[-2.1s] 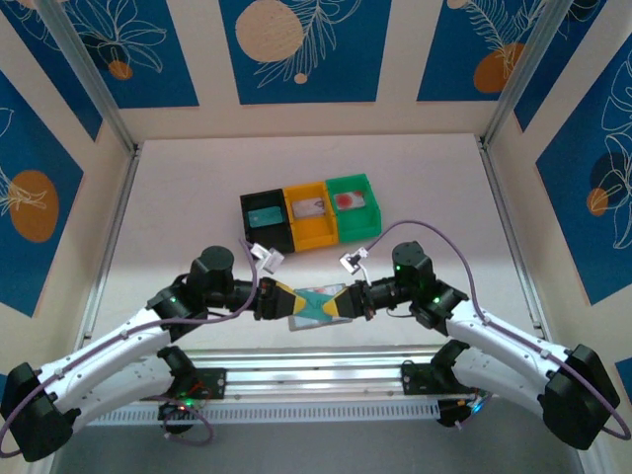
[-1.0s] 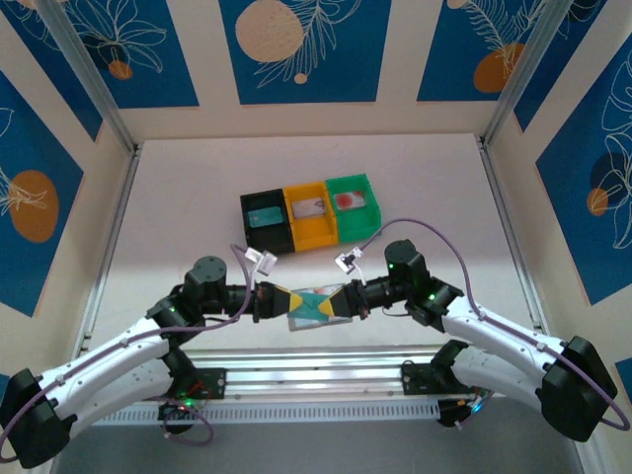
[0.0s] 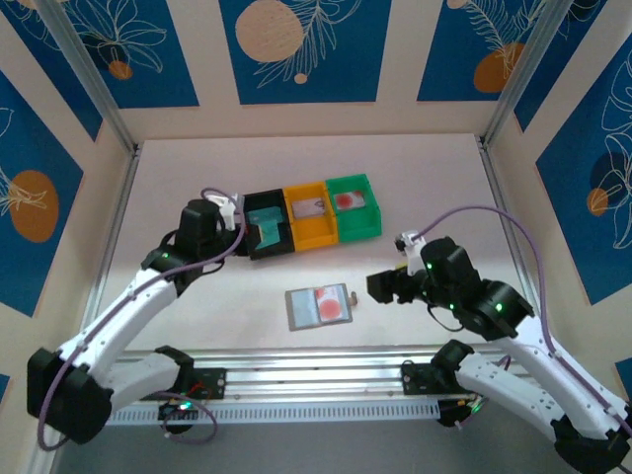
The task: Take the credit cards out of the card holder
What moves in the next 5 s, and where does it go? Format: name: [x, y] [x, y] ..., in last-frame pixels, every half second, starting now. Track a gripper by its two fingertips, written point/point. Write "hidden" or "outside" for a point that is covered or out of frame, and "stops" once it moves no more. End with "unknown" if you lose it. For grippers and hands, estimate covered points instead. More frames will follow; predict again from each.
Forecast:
teal credit card: [264, 234] [261, 212] [265, 209] [264, 209] [265, 210] [267, 210] [266, 211] [265, 212] [263, 213] [259, 214] [256, 214]
robot's left gripper: [257, 227]/[257, 227] [254, 207]/[254, 207] [258, 202]/[258, 202] [257, 204]/[257, 204] [264, 206]/[264, 206] [264, 205]/[264, 205] [264, 205]/[264, 205] [264, 207]/[264, 207] [261, 207]/[263, 206] [256, 207]/[260, 205] [249, 205]/[254, 201]
robot's right gripper: [373, 274]/[400, 267] [399, 271]/[428, 265] [408, 272]/[438, 267] [402, 269]/[439, 265] stops

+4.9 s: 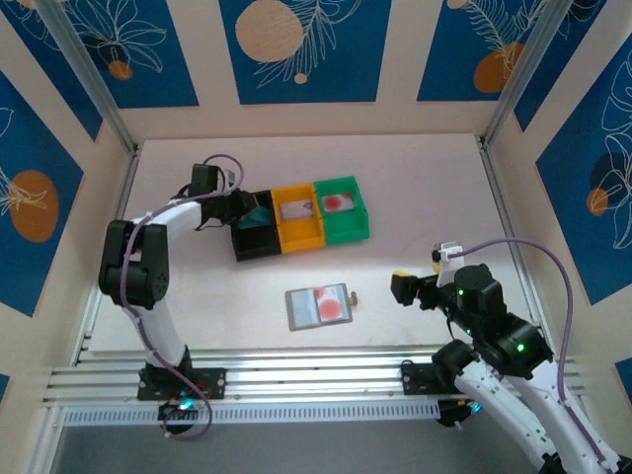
robot's left gripper: [251, 206]/[255, 203] [247, 202]/[252, 198] [240, 193]/[246, 189] [249, 189]/[256, 186] [279, 233]/[287, 231] [300, 276]/[308, 274] [313, 286]/[322, 284] [315, 287]/[323, 285] stops
robot's right gripper: [401, 270]/[438, 266] [401, 270]/[438, 266] [401, 270]/[437, 266] [398, 271]/[434, 267] [367, 275]/[402, 268] [345, 290]/[375, 287] [342, 293]/[360, 293] [340, 297]/[352, 297] [343, 297]/[350, 297] [343, 296]/[348, 296] [343, 300]/[345, 300]

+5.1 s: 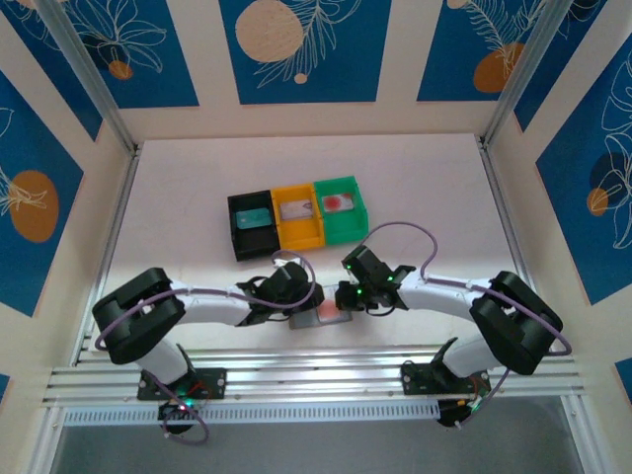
robot's left gripper: [315, 293]/[322, 290] [314, 293]/[319, 291] [313, 292]/[314, 292] [313, 291]/[313, 291] [314, 289]/[314, 289] [315, 288]/[315, 288] [314, 286]/[314, 286] [313, 284]/[313, 284] [310, 281]/[310, 281] [312, 280]/[313, 280] [322, 275]/[322, 275]
robot's right gripper: [342, 300]/[343, 300] [339, 300]/[340, 300] [338, 299]/[338, 299] [338, 299]/[339, 299] [340, 299]/[340, 299] [343, 300]/[344, 300] [347, 300]/[348, 300] [349, 301]/[350, 301] [349, 295]/[350, 295] [347, 286]/[366, 287] [352, 291]/[370, 292]

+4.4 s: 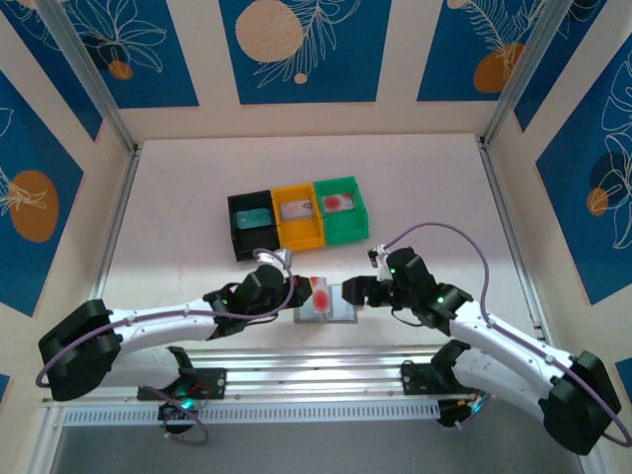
white credit card with red circles: [319, 295] [327, 293] [334, 290] [342, 289] [346, 291] [350, 293] [347, 299] [342, 305] [333, 315] [327, 325] [321, 327]
robot's left gripper: [311, 280]/[311, 280] [321, 276]/[321, 276] [325, 274]/[325, 274] [332, 274]/[332, 274] [337, 276]/[337, 276] [340, 277]/[340, 277] [333, 278]/[335, 278] [300, 265]/[313, 272] [304, 290]/[317, 302] [314, 302]/[321, 313] [315, 310]/[320, 317]
robot's right gripper: [346, 285]/[363, 286] [352, 291]/[370, 291] [352, 293]/[367, 293] [349, 292]/[361, 290] [348, 292]/[357, 290] [349, 294]/[353, 293] [351, 293]/[351, 293] [343, 305]/[343, 305] [335, 317]/[335, 316] [327, 327]/[327, 327] [322, 329]/[322, 329]

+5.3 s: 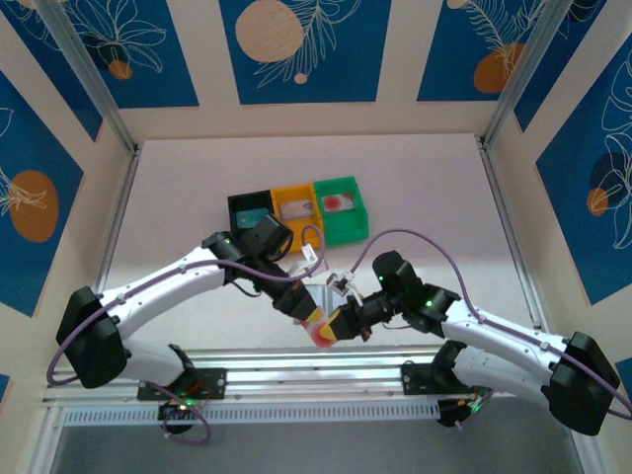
white credit card with red circles: [319, 327] [315, 325] [318, 296] [324, 293] [323, 293] [328, 275] [354, 222] [344, 202] [336, 194] [332, 198] [333, 198]
robot's left gripper: [317, 315]/[319, 318] [313, 312]/[313, 312] [309, 283]/[310, 283] [314, 282]/[314, 282] [312, 283]/[312, 283] [295, 263]/[308, 268] [223, 225]/[260, 231] [203, 227]/[242, 233] stops
robot's right gripper: [321, 329]/[321, 329] [325, 317]/[328, 311] [336, 312]/[343, 304] [335, 303]/[339, 296] [336, 300]/[337, 299] [340, 284]/[341, 284] [367, 231]/[368, 231] [353, 208]/[354, 208] [346, 198]/[346, 198] [341, 200]/[341, 200] [340, 203]/[341, 203]

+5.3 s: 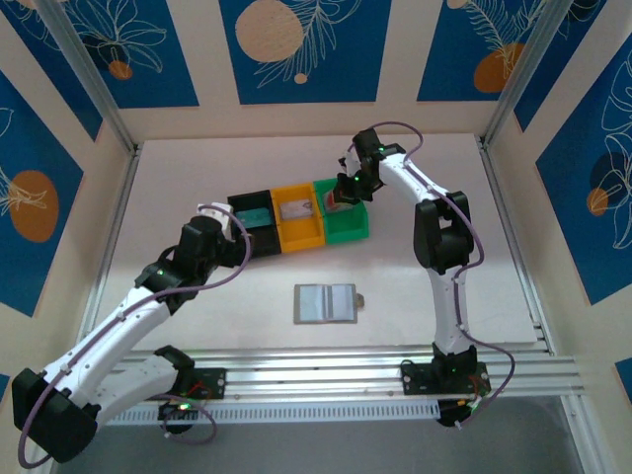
robot's left gripper: [200, 226]/[240, 232] [201, 227]/[240, 232] [201, 227]/[240, 232] [201, 227]/[240, 232] [201, 227]/[240, 232] [210, 230]/[248, 238] [236, 244]/[270, 261] [235, 285]/[270, 293] [251, 297]/[286, 301] [258, 301]/[293, 304] [262, 307]/[298, 310]
robot's right gripper: [339, 203]/[340, 203] [338, 202]/[338, 202] [338, 201]/[340, 202] [335, 194]/[341, 195] [336, 194]/[342, 195] [331, 189]/[344, 190] [331, 281]/[345, 281] [336, 299]/[352, 301] [338, 302]/[353, 304] stops

